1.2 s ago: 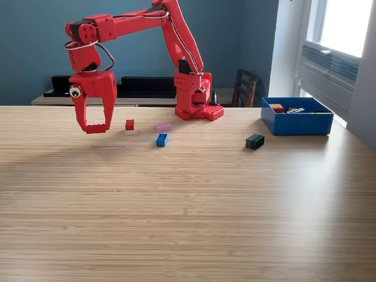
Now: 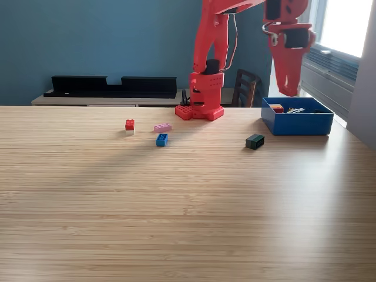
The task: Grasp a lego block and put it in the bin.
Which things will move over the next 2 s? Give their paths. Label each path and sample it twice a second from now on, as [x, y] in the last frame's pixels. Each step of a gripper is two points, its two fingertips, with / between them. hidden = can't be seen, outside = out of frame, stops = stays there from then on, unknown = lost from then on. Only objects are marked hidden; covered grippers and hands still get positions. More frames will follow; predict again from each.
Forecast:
red lego brick: [288, 91] [293, 89] [293, 95] [292, 102] [291, 108]
gripper: [283, 94]/[287, 97] [291, 90]/[303, 93] [287, 90]/[306, 95] [293, 87]/[298, 88] [265, 99]/[265, 99]

